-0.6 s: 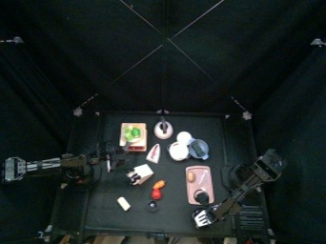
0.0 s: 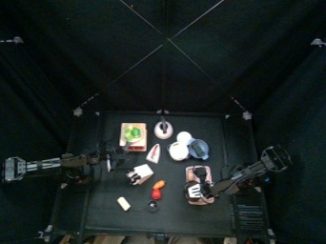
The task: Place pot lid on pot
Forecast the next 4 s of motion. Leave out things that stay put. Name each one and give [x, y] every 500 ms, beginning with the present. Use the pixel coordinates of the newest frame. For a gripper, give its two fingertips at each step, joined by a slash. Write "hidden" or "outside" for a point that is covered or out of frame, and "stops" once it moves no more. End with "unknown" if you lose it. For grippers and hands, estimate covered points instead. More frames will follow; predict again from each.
black pot lid: [194, 193] [191, 178] [188, 162] [183, 152] [178, 151] stops
right gripper: [194, 194]/[193, 191] [191, 179]/[190, 176] [188, 164]/[188, 161] [182, 154]/[183, 151] [177, 152]/[179, 149] stops

